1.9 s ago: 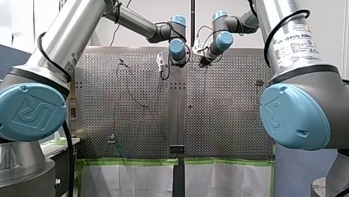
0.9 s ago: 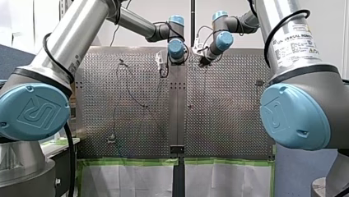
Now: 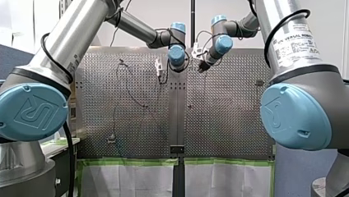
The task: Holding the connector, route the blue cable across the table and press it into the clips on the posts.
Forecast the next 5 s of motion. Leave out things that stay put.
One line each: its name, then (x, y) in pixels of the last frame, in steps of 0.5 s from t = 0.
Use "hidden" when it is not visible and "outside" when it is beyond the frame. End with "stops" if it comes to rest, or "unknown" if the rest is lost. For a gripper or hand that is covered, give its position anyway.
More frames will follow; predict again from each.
robot's left gripper: (180, 67) (181, 75) (181, 93) (181, 103) (181, 114) (183, 107) (181, 110) (179, 113) (183, 107) stops
robot's right gripper: (201, 68) (203, 80) (203, 88) (205, 99) (207, 105) (210, 108) (210, 108) (210, 106) (210, 106) (213, 105) (216, 103)

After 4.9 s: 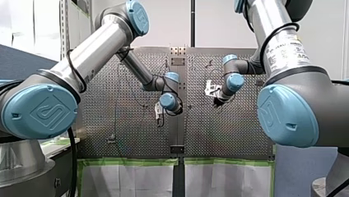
robot's left gripper: (181, 109) (180, 106) (183, 109) (185, 104) (198, 101) (203, 104) (204, 111) (207, 110) (207, 103) (207, 107) (206, 108)
robot's right gripper: (216, 103) (218, 105) (219, 105) (220, 105) (222, 105) stops

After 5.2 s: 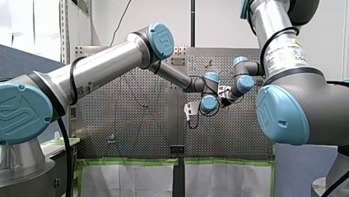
thin blue cable: (154, 96) (154, 94) (155, 92) (155, 89) stops
robot's left gripper: (206, 108) (206, 101) (203, 91) (204, 73) (205, 67) (204, 66) (201, 66) (197, 70) (200, 72) (202, 72) (200, 62)
robot's right gripper: (222, 103) (221, 95) (221, 80) (224, 69) (224, 67) (222, 60) stops

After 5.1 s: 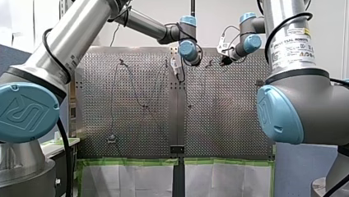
robot's left gripper: (197, 60) (187, 50) (183, 50) (185, 73) (184, 81) (181, 89) (169, 96) (166, 115) (161, 120) (158, 122) (158, 122)

